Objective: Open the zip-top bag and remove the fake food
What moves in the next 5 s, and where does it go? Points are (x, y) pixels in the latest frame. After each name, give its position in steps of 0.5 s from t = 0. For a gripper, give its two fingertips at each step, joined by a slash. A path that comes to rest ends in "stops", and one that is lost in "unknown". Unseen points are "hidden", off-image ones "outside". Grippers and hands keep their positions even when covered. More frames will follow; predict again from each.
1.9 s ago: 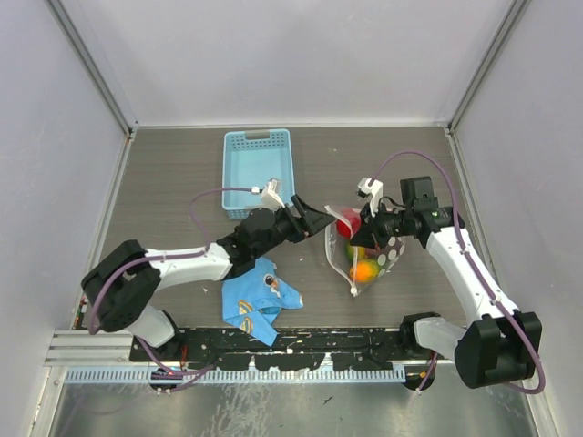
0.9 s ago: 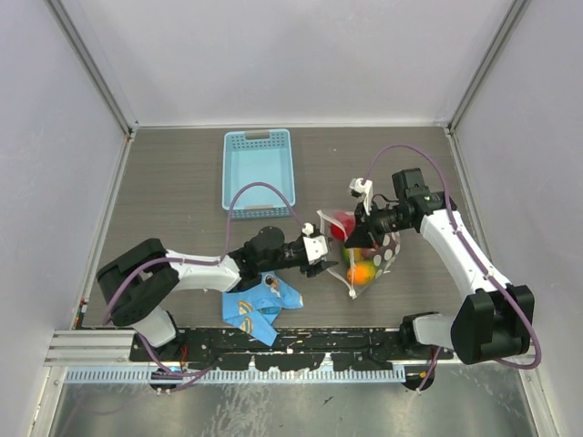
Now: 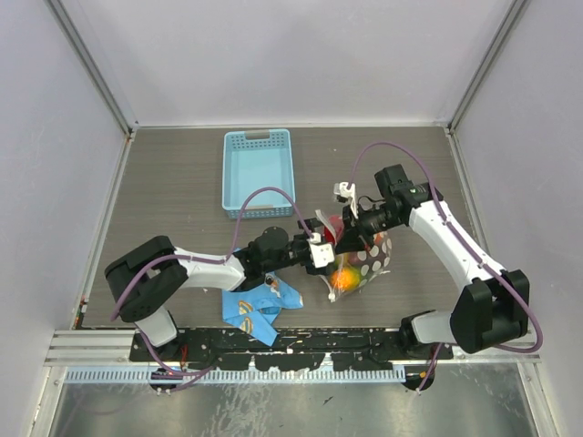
red fake apple: (338, 229) (336, 229) (334, 229) (333, 229) (331, 230) (327, 233) (326, 233) (326, 233) (328, 234) (325, 236) (317, 242)
round yellow fake fruit: (343, 256) (340, 255) (338, 255) (337, 255) (336, 256) (334, 258) (334, 259) (333, 259) (332, 256) (330, 256) (328, 260)
robot's left gripper: (327, 223)/(335, 255) (326, 227)/(334, 254) (323, 226)/(332, 252) (321, 223)/(330, 248) (317, 222)/(329, 248) (313, 230)/(325, 256) (312, 230)/(325, 256) (312, 231)/(324, 254) (311, 230)/(323, 255) (308, 232)/(322, 256) (304, 229)/(318, 257)
robot's right gripper: (335, 251)/(335, 251) (337, 254)/(338, 243) (351, 208)/(352, 207) (340, 211)/(340, 210) (333, 220)/(333, 219) (332, 227)/(334, 223) (338, 260)/(337, 234) (337, 232)/(334, 210) (339, 231)/(338, 219) (337, 233)/(335, 228) (329, 241)/(327, 237)

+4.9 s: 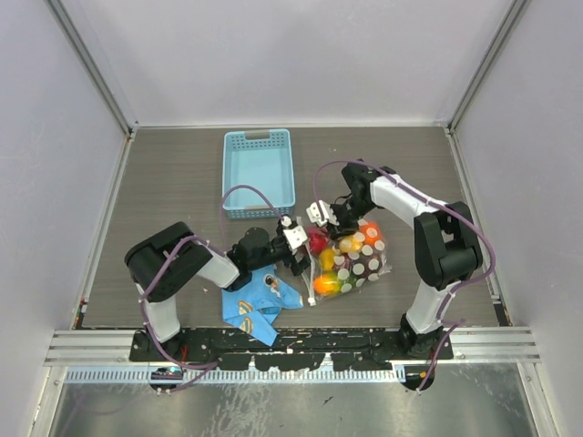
red fake apple: (318, 241) (313, 244) (308, 243) (304, 242) (298, 240) (287, 223) (266, 194) (256, 183) (259, 191) (274, 195) (279, 197)
robot's left gripper: (305, 229)/(319, 257) (305, 231)/(316, 254) (308, 230)/(321, 252) (304, 233)/(316, 253) (296, 238)/(309, 256) (280, 223)/(297, 231) (258, 192)/(278, 193) (245, 182)/(268, 177) (235, 184)/(264, 175) (236, 191)/(263, 184) (265, 223)/(281, 226)
robot's right gripper: (330, 239)/(328, 234) (326, 245)/(324, 241) (325, 245)/(323, 242) (331, 241)/(330, 239) (336, 236)/(332, 225) (339, 236)/(334, 219) (341, 239)/(339, 221) (343, 243)/(343, 225) (343, 245)/(343, 225) (343, 255)/(341, 229) (346, 271)/(339, 241)

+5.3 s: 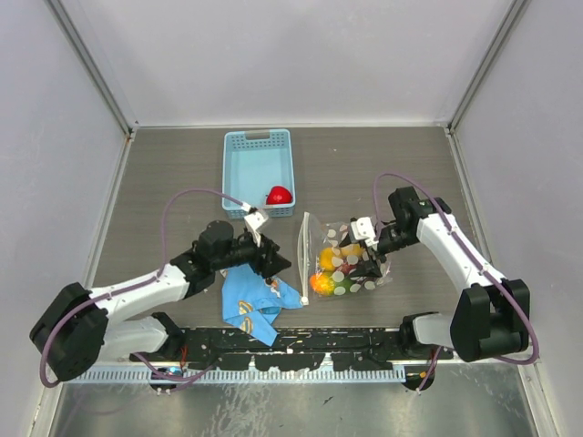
robot's left gripper: (280, 249)/(291, 263) (289, 255)/(295, 272) (301, 248)/(307, 265) (304, 254)/(308, 272) (306, 262)/(309, 281) (308, 262)/(312, 281) (309, 261)/(313, 280) (308, 261)/(312, 279) (309, 262)/(313, 280) stops
robot's right gripper: (347, 275)/(339, 247) (345, 270)/(338, 249) (338, 269)/(334, 252) (330, 281)/(323, 264) (308, 240)/(315, 228) (299, 237)/(313, 226) (303, 238)/(312, 229) (305, 234)/(305, 233) (300, 239)/(312, 227) (299, 245)/(322, 224) (312, 242)/(320, 234)

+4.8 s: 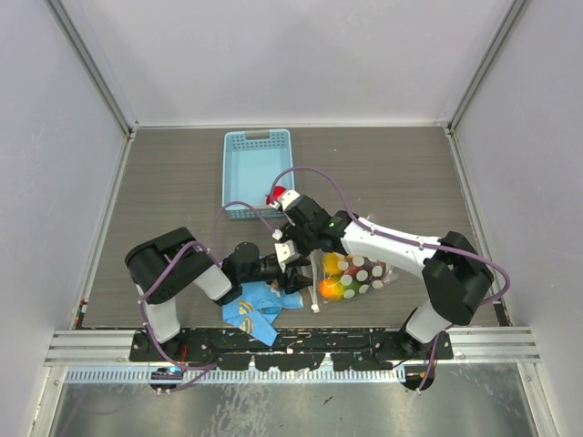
polka-dot zip-top bag of fake food: (350, 264) (350, 262) (349, 259) (348, 259) (347, 259) (347, 259) (348, 254) (348, 252) (349, 249) stops
round yellow fake fruit: (334, 263) (335, 263) (333, 262) (331, 263) (330, 263) (330, 262) (333, 256) stops
robot's left gripper: (311, 264)/(316, 281) (313, 260)/(318, 277) (315, 259)/(320, 277) (320, 263)/(324, 288) (315, 253)/(325, 282) (321, 251)/(332, 280) (322, 245)/(336, 272) (324, 246)/(335, 263) (324, 247)/(335, 265) (324, 247)/(336, 267) (325, 239)/(342, 265)
robot's right gripper: (304, 244)/(321, 227) (317, 239)/(317, 239) (313, 233)/(313, 232) (311, 237)/(311, 237) (308, 241)/(309, 241) (308, 241)/(308, 241) (307, 240)/(307, 240) (308, 240)/(308, 239) (335, 223)/(345, 210) (368, 221)/(375, 216) (362, 231)/(365, 229)

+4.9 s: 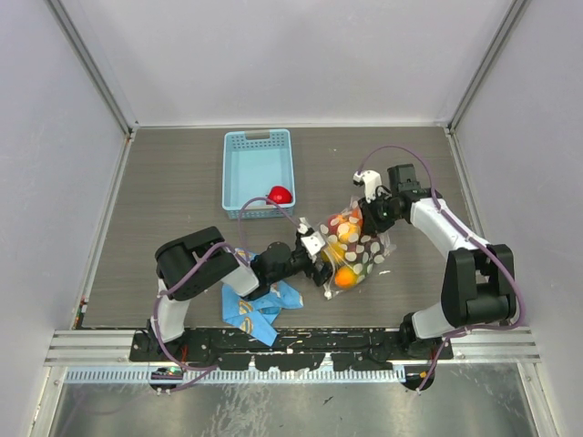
round yellow fake fruit: (332, 252) (331, 254) (328, 255) (319, 258) (310, 263) (300, 263) (285, 254) (271, 231) (259, 210) (252, 194) (246, 181)
robot's left gripper: (324, 240)/(341, 266) (327, 242)/(341, 263) (322, 246)/(335, 266) (311, 254)/(327, 272) (301, 258)/(317, 275) (290, 259)/(308, 275) (273, 253)/(292, 268) (261, 231)/(282, 241) (247, 211)/(269, 217) (239, 198)/(262, 201) (235, 186)/(259, 186)

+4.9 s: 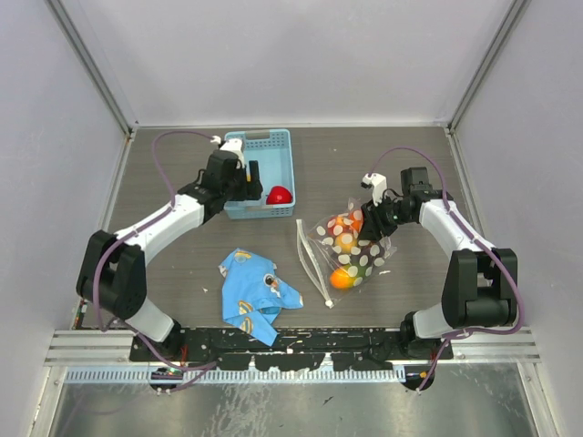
robot's left gripper: (235, 188)/(259, 188) (229, 178)/(259, 175) (226, 183)/(256, 180) (242, 196)/(268, 194) (269, 212)/(288, 212) (285, 235)/(302, 242) (291, 235)/(307, 249) (291, 238)/(306, 250) (286, 242)/(300, 251) (284, 248)/(296, 250) (295, 264)/(310, 265)
robot's right gripper: (360, 237)/(367, 230) (360, 237)/(367, 230) (360, 237)/(367, 230) (359, 238)/(367, 231) (358, 236)/(365, 228) (350, 234)/(356, 225) (345, 242)/(347, 227) (346, 251)/(346, 231) (351, 266)/(347, 245) (364, 268)/(360, 249) (369, 277)/(365, 259)

